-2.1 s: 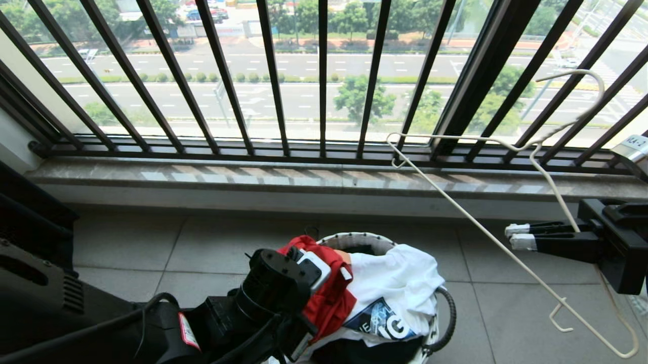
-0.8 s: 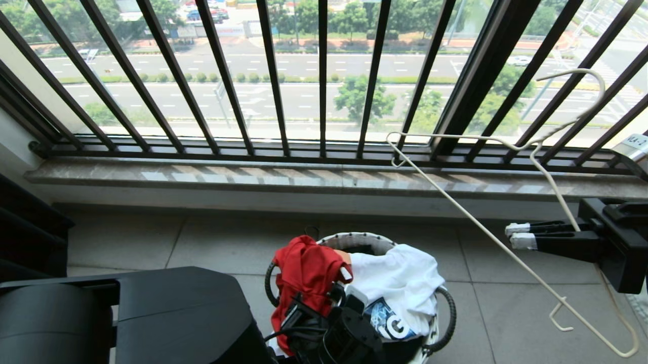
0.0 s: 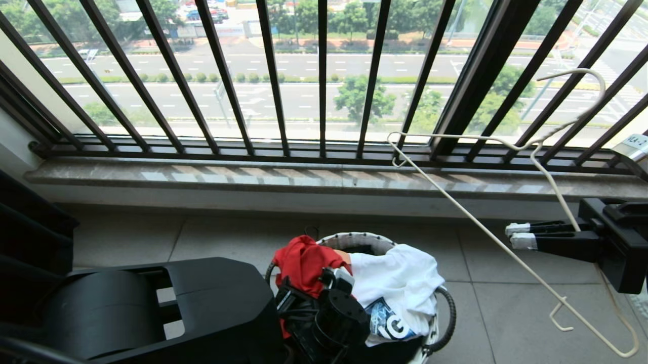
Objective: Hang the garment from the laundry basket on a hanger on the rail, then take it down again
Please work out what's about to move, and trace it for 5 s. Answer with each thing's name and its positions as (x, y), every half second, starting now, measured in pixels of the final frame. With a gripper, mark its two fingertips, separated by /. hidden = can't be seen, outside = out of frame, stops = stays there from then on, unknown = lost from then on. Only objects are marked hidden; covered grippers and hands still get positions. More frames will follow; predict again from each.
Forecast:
robot's left gripper: (293, 278)/(331, 301) (286, 261)/(326, 282) (265, 250)/(306, 272) (247, 239)/(287, 265) (259, 246)/(299, 273) (266, 251)/(306, 276) (261, 251)/(300, 274) (264, 253)/(294, 272) (279, 259)/(281, 260) (283, 256)/(285, 257) (292, 229)/(293, 229)

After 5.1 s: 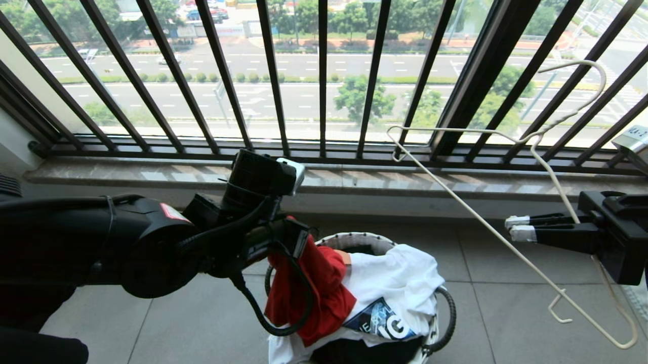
red t-shirt: (310, 286) (310, 288) (310, 291) (309, 294) (308, 297) (308, 300) (308, 298) (307, 291) (303, 284) (301, 280) (302, 278)
white wire hanger: (526, 197) (527, 197) (528, 197) (528, 197) (529, 197) (529, 198) (520, 204) (495, 224) (459, 256) (444, 270) (423, 288)
robot's left gripper: (293, 223)/(295, 224) (303, 224)/(305, 224) (304, 222)/(306, 223) (303, 221)/(305, 222) (299, 217)/(301, 218) (298, 217)/(300, 218) (304, 205)/(306, 206) (296, 187)/(298, 187) (286, 169)/(288, 169) (282, 165)/(284, 165) (287, 163)/(289, 163)
robot's right gripper: (514, 230)/(512, 224) (513, 229)/(511, 223) (515, 229)/(513, 223) (515, 229)/(513, 223) (515, 229)/(513, 223) (515, 229)/(513, 223) (511, 232)/(509, 227) (481, 255)/(479, 249) (454, 293)/(452, 284) (446, 314)/(444, 304) (433, 340)/(430, 328)

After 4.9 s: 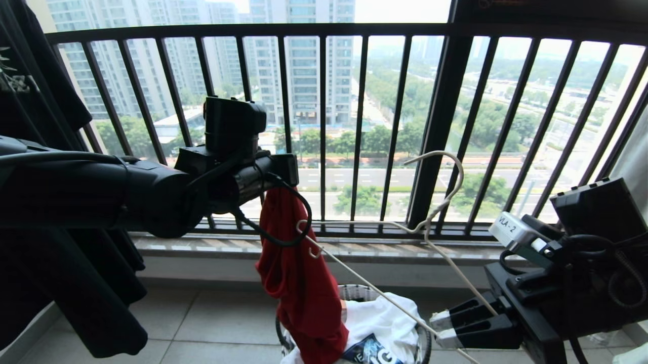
red t-shirt: (302, 278) (304, 278) (310, 280) (307, 279) (304, 277) (314, 289) (316, 293) (319, 293) (325, 301) (334, 301) (336, 305)
white wire hanger: (427, 285) (413, 295) (411, 273) (419, 264) (426, 255) (423, 255) (420, 259) (410, 272) (403, 275) (399, 263) (386, 269)
robot's left gripper: (286, 162)/(287, 162) (293, 163)/(294, 163) (300, 164)/(302, 164) (293, 159)/(294, 159) (291, 158)/(293, 158) (310, 171)/(312, 171) (317, 172)/(319, 172) (315, 168)/(317, 168) (335, 180)/(337, 180) (347, 177)/(349, 177) (365, 186)/(368, 186)
robot's right gripper: (437, 335)/(434, 324) (427, 350)/(424, 338) (416, 322)/(414, 312) (422, 298)/(421, 289) (425, 297)/(424, 289) (423, 297)/(422, 289) (421, 303)/(420, 295) (415, 324)/(413, 313) (409, 326)/(407, 315) (408, 308)/(407, 298) (395, 312)/(394, 303)

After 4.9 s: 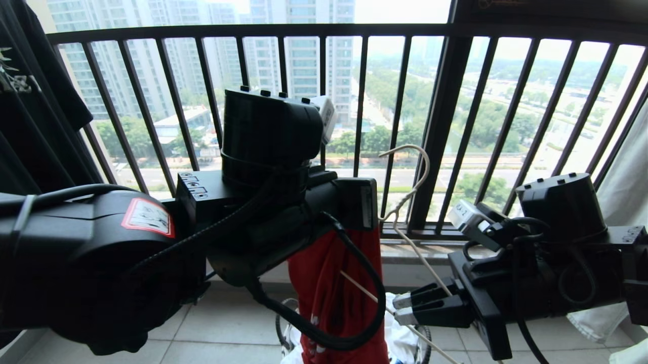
red t-shirt: (336, 305) (335, 303) (335, 300) (335, 299) (336, 301) (334, 296) (337, 281) (339, 270) (339, 267) (336, 259) (320, 257)
white wire hanger: (387, 270) (378, 262) (369, 255) (363, 249) (364, 246) (367, 239) (375, 229) (381, 220) (382, 217) (378, 208) (360, 209)
robot's left gripper: (364, 185)/(366, 185) (366, 187)/(368, 187) (361, 172)/(363, 172) (372, 177)/(374, 177) (377, 183)/(380, 183) (352, 188)/(393, 192) (305, 165)/(367, 171) (272, 139)/(299, 139) (271, 131)/(273, 131) (262, 130)/(263, 131) (263, 155)/(263, 156)
robot's right gripper: (397, 315)/(396, 305) (382, 278)/(383, 270) (369, 277)/(370, 268) (362, 286)/(362, 276) (363, 284)/(363, 274) (367, 276)/(367, 267) (376, 261)/(376, 253) (378, 255)/(379, 247) (379, 254)/(380, 246) (375, 245)/(376, 237) (358, 247)/(358, 238)

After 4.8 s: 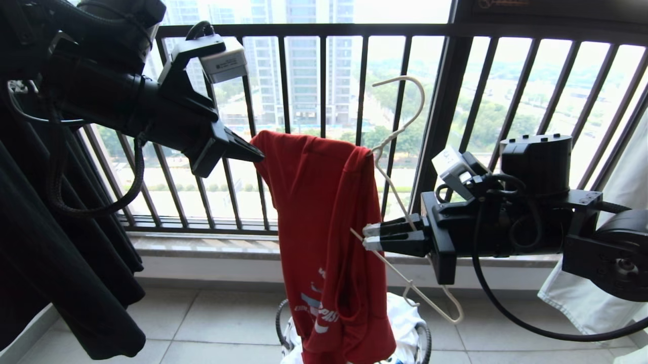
red t-shirt: (326, 251) (310, 266) (307, 270) (304, 273) (298, 279) (293, 283) (297, 279) (301, 275) (301, 276) (297, 277) (291, 277)
white wire hanger: (368, 202) (349, 220) (345, 225) (343, 229) (342, 234) (342, 238) (350, 231) (356, 224) (356, 224) (351, 225) (343, 226)
robot's left gripper: (263, 154)/(264, 155) (256, 157)/(256, 158) (253, 154)/(259, 167) (255, 149)/(269, 185) (263, 151)/(280, 198) (278, 162)/(295, 211) (297, 161)/(317, 208) (311, 164)/(331, 211) (322, 170)/(345, 217) (326, 181)/(340, 209) (330, 188)/(334, 193)
robot's right gripper: (365, 241)/(366, 232) (350, 263)/(350, 253) (343, 272)/(343, 262) (351, 275)/(351, 264) (357, 285)/(356, 274) (357, 294)/(355, 281) (371, 289)/(368, 276) (374, 288)/(371, 274) (374, 287)/(371, 273) (376, 280)/(373, 266) (378, 275)/(375, 261)

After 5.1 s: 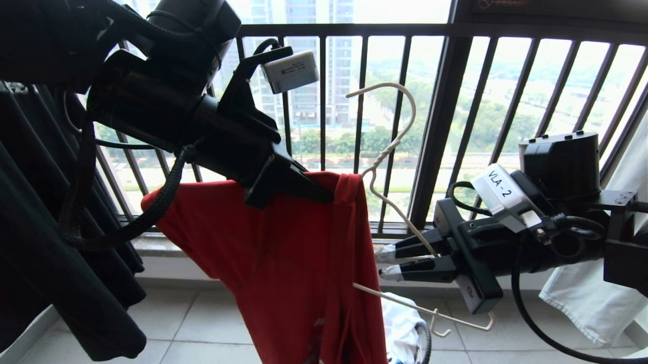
red t-shirt: (291, 277) (288, 275) (281, 275) (271, 267) (263, 267) (268, 267) (280, 262) (283, 260) (283, 259) stops
white wire hanger: (342, 225) (337, 217) (312, 204) (302, 192) (294, 190) (292, 192) (299, 185) (303, 181) (304, 178) (303, 176) (302, 172)
robot's left gripper: (330, 187)/(334, 193) (330, 185)/(334, 190) (323, 185)/(325, 188) (313, 172)/(315, 175) (305, 170)/(307, 173) (298, 174)/(300, 176) (305, 168)/(308, 169) (304, 164)/(307, 165) (309, 163)/(312, 164) (306, 159)/(309, 160) (305, 157)/(308, 158)
robot's right gripper: (379, 272)/(376, 259) (386, 274)/(378, 234) (407, 238)/(400, 185) (426, 192)/(427, 150) (434, 159)/(435, 158) (464, 196)/(464, 196) (444, 234)/(445, 234) (411, 270)/(415, 266) (373, 275)/(392, 271) (361, 279)/(386, 275) (352, 279)/(381, 275)

